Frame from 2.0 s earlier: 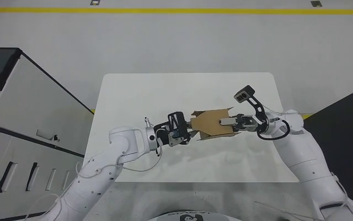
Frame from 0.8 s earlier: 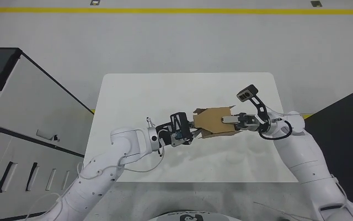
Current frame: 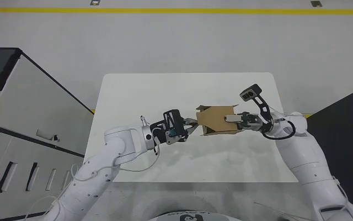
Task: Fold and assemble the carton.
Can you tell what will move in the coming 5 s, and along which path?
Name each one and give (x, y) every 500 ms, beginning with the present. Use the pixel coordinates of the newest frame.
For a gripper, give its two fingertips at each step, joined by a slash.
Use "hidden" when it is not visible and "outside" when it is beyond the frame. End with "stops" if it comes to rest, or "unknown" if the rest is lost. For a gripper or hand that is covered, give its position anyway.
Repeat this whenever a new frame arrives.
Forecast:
brown cardboard carton: (218, 120) (218, 119) (216, 121) (217, 120) (216, 120) (218, 116) (221, 112) (222, 109) (220, 111) (218, 113) (216, 114)
robot's left gripper: (201, 125)/(201, 125) (204, 128)/(204, 128) (205, 128)/(205, 128) (202, 126)/(202, 126) (207, 129)/(208, 130) (209, 128)/(209, 129) (199, 117)/(199, 117) (199, 119)/(199, 119) (205, 123)/(205, 123) (207, 125)/(207, 126) (207, 126)/(207, 127)
robot's right gripper: (223, 120)/(223, 120) (222, 120)/(222, 120) (219, 121)/(219, 121) (222, 119)/(222, 119) (219, 120)/(219, 121) (218, 121)/(217, 121) (224, 115)/(224, 115) (227, 106)/(226, 106) (224, 112)/(224, 112) (222, 115)/(222, 115) (222, 116)/(221, 116)

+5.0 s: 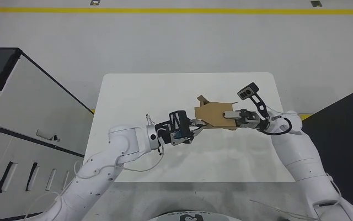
brown cardboard carton: (216, 114) (215, 115) (215, 116) (215, 117) (215, 118) (214, 120) (213, 121) (214, 122) (219, 122) stops
robot's left gripper: (207, 126)/(207, 127) (208, 127)/(208, 128) (207, 125)/(207, 125) (207, 126)/(207, 127) (209, 128)/(209, 129) (208, 130)/(208, 131) (206, 130)/(206, 130) (207, 133)/(207, 133) (197, 122)/(197, 122) (196, 110)/(196, 111) (205, 118)/(206, 118)
robot's right gripper: (222, 116)/(221, 116) (221, 118)/(220, 118) (221, 117)/(221, 118) (222, 116)/(222, 117) (220, 118)/(219, 118) (218, 118)/(218, 118) (217, 119)/(217, 119) (217, 120)/(217, 121) (225, 119)/(225, 119) (225, 123)/(225, 124) (224, 123)/(224, 123)

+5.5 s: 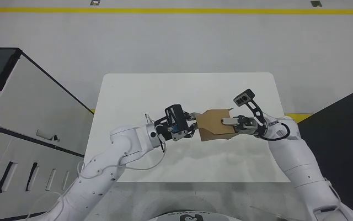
brown cardboard carton: (216, 124) (218, 120) (216, 119) (214, 120) (214, 120) (218, 117) (220, 116) (218, 116) (216, 116) (215, 116) (213, 118)
robot's left gripper: (207, 118)/(207, 119) (206, 115)/(206, 116) (207, 116)/(207, 116) (206, 116)/(207, 116) (207, 116)/(207, 117) (200, 109)/(200, 109) (196, 106)/(196, 106) (189, 104)/(189, 104) (186, 108)/(186, 108) (188, 112)/(188, 112) (195, 118)/(195, 118)
robot's right gripper: (220, 123)/(220, 123) (222, 118)/(222, 118) (220, 117)/(220, 117) (218, 117)/(218, 117) (216, 117)/(216, 117) (221, 114)/(221, 114) (224, 114)/(224, 114) (222, 116)/(222, 117) (221, 117)/(221, 117) (219, 117)/(219, 117) (217, 120)/(217, 120)

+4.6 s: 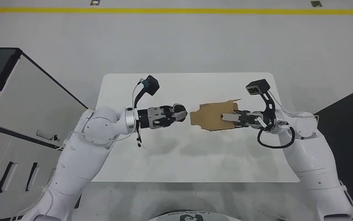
robot's left gripper: (188, 114)/(188, 114) (197, 119)/(197, 119) (202, 122)/(202, 123) (200, 120)/(200, 121) (189, 111)/(189, 111) (194, 113)/(194, 113) (200, 116)/(200, 117) (205, 120)/(205, 121) (202, 117)/(202, 118) (206, 120)/(206, 120) (195, 111)/(195, 111)
robot's right gripper: (220, 117)/(219, 117) (217, 120)/(216, 120) (214, 123)/(214, 123) (215, 121)/(215, 121) (218, 121)/(218, 121) (215, 124)/(215, 124) (215, 123)/(215, 122) (215, 122)/(215, 122) (218, 120)/(217, 120) (215, 121)/(215, 121) (222, 115)/(222, 115)

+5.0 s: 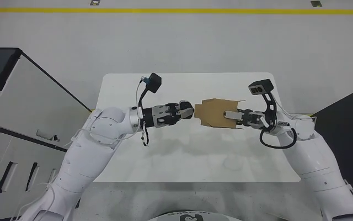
robot's left gripper: (195, 111)/(195, 111) (204, 122)/(204, 122) (208, 124)/(208, 124) (206, 123)/(206, 124) (201, 117)/(201, 117) (185, 106)/(185, 106) (194, 115)/(194, 115) (197, 117)/(197, 117) (204, 122)/(204, 122) (206, 122)/(206, 122) (208, 123)/(208, 124)
robot's right gripper: (222, 115)/(222, 115) (222, 115)/(222, 115) (219, 118)/(219, 118) (219, 117)/(218, 117) (220, 116)/(220, 116) (223, 115)/(223, 115) (217, 119)/(217, 119) (218, 119)/(218, 118) (216, 120)/(215, 120) (215, 121)/(215, 121) (222, 118)/(221, 118)

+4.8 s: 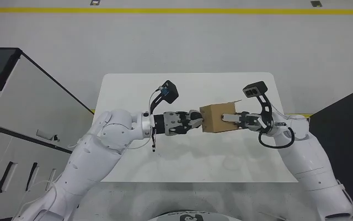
brown cardboard carton: (221, 117) (222, 118) (221, 119) (222, 118) (222, 121) (222, 122) (221, 124) (221, 126) stops
robot's left gripper: (205, 121)/(205, 121) (208, 122)/(209, 123) (206, 119)/(206, 120) (207, 122)/(207, 122) (213, 127)/(213, 127) (214, 126)/(214, 126) (215, 127)/(215, 128) (214, 125)/(214, 125) (210, 123)/(210, 123) (216, 130)/(216, 130) (215, 126)/(215, 126)
robot's right gripper: (220, 118)/(219, 118) (223, 118)/(223, 118) (223, 119)/(222, 120) (225, 117)/(224, 117) (224, 120)/(224, 120) (223, 121)/(223, 122) (222, 123)/(221, 124) (222, 124)/(221, 124) stops

